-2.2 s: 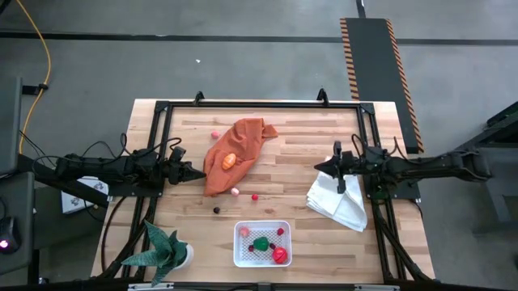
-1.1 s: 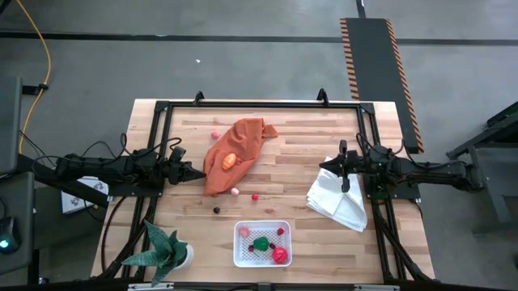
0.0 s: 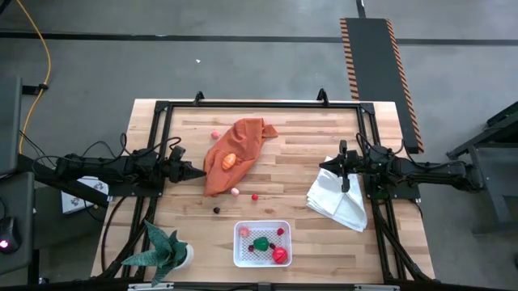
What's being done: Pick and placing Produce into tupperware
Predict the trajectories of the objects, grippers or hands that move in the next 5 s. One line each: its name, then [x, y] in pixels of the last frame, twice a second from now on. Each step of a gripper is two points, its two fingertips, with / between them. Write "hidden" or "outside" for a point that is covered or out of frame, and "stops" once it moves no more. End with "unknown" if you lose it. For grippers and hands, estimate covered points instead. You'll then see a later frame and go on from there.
robot's left gripper: [207, 174]/[207, 174] [207, 170]/[207, 170] [182, 152]/[182, 152] [179, 141]/[179, 141] [206, 144]/[206, 144] [222, 143]/[225, 151] [219, 138]/[225, 145] [220, 142]/[230, 149] [221, 148]/[232, 156] [221, 154]/[233, 161] [225, 157]/[236, 164]

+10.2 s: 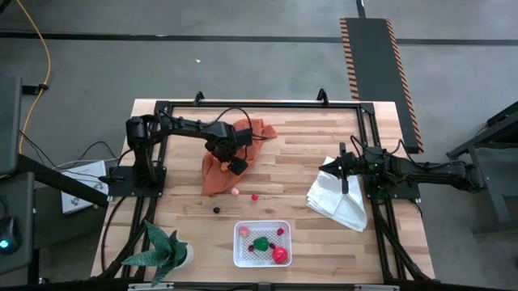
robot's left gripper: [224, 161]/[232, 168] [224, 160]/[231, 167] [224, 159]/[232, 165] [225, 156]/[233, 162] [226, 153]/[234, 159] [224, 149]/[232, 155] [224, 149]/[229, 152] [222, 150]/[228, 156] [223, 152]/[231, 161] [226, 156]/[235, 166] [229, 158]/[237, 168]

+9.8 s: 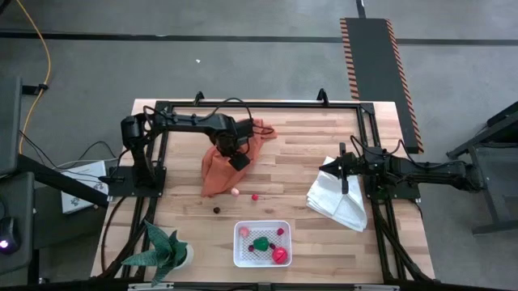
orange toy carrot: hidden hidden hidden hidden hidden [222, 140] [218, 148] [218, 164] [217, 184] [223, 197] [235, 210]
robot's left gripper: [230, 157]/[235, 163] [229, 154]/[235, 161] [230, 151]/[236, 158] [228, 144]/[233, 151] [223, 140]/[228, 147] [217, 138]/[222, 146] [215, 146]/[217, 155] [217, 161]/[216, 171] [219, 179]/[215, 191] [225, 192]/[221, 204] [239, 204]/[235, 217]

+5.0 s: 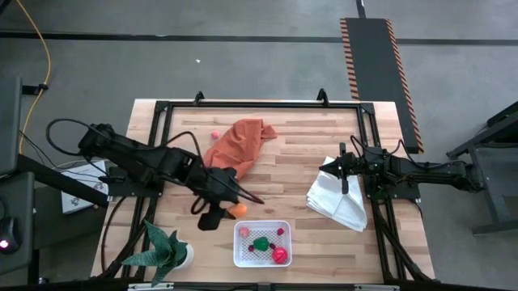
orange toy carrot: [236, 211] [244, 224] [251, 228] [253, 232] [253, 234] [253, 237] [253, 239] [253, 240] [250, 242] stops
robot's left gripper: [239, 205]/[235, 217] [246, 218]/[242, 230] [250, 224]/[247, 235] [252, 228]/[249, 239] [253, 231]/[250, 241] [253, 233]/[249, 244] [253, 233]/[249, 244] [253, 234]/[249, 245] [253, 232]/[248, 247] [252, 235]/[248, 247] [252, 227]/[249, 237]

